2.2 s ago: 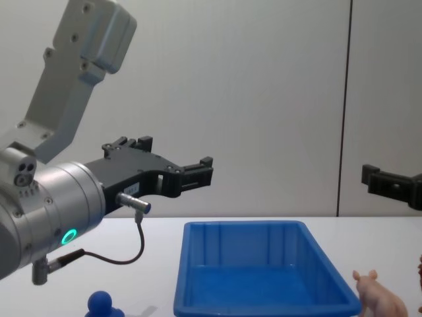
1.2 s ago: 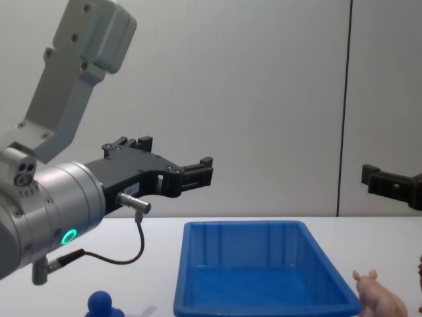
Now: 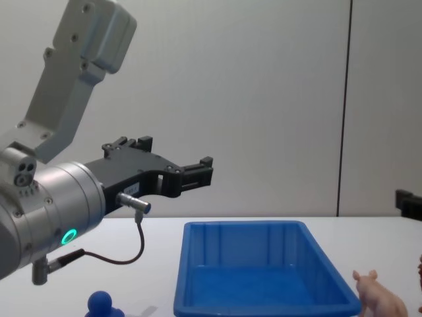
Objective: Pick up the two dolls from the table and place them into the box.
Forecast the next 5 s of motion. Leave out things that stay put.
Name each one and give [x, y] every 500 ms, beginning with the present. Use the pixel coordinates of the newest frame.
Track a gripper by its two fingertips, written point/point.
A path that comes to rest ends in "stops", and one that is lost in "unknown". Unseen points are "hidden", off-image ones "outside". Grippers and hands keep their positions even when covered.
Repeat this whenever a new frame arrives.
brown toy lion: [421, 292] [421, 292] [421, 292] [421, 292] [421, 281] [409, 245] [371, 214] [311, 251] [252, 288] [240, 296] [240, 296]
robot's right gripper: [398, 202]/outside outside outside outside outside [418, 258]/outside [368, 215]/[384, 211] [291, 219]/[312, 212] [275, 230]/[318, 217] [324, 226]/[377, 213] [366, 242]/outside

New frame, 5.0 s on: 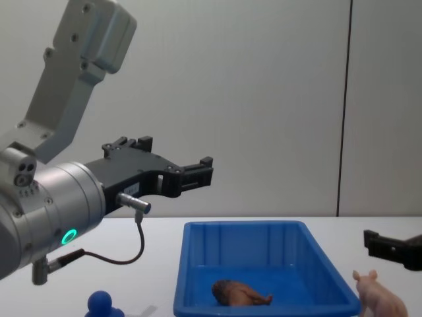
pink toy pig: [380, 300] [380, 300] [380, 300] [377, 292] [364, 254] [333, 238] [293, 292] [277, 314] stops
robot's left gripper: [148, 146]/[204, 167] [148, 146]/[204, 167] [148, 146]/[204, 167] [148, 146]/[204, 167] [148, 146]/[204, 167] [148, 146]/[204, 167] [148, 146]/[204, 167] [148, 146]/[204, 167] [148, 146]/[204, 167] [145, 151]/[201, 171] [118, 182]/[174, 202]
robot's right gripper: [366, 242]/outside [364, 269]/[420, 260] [354, 302]/[404, 293] [362, 312]/[389, 306] [357, 264]/[378, 259] [316, 206]/[336, 201] [275, 216]/[309, 207] [288, 220]/[340, 209] [339, 217]/[396, 209] [360, 217]/[419, 209] [367, 216]/outside

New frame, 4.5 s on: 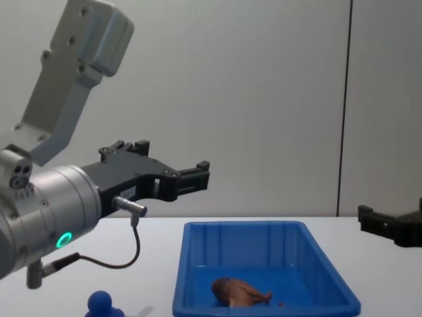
blue toy duck: [104, 312] [104, 312] [104, 312] [104, 312] [103, 312] [100, 310] [108, 284] [144, 224] [173, 230] [199, 254] [214, 268]
robot's left gripper: [145, 151]/[201, 171] [118, 182]/[174, 202] [90, 221]/[145, 239] [77, 255]/[130, 271] [80, 286]/[123, 300] [86, 305]/[106, 311] [97, 274]/[111, 278] [140, 207]/[150, 211] [197, 174]/[208, 177] [224, 160]/[259, 168] [228, 155]/[277, 166]
robot's right gripper: [360, 217]/[419, 209] [367, 216]/outside stops

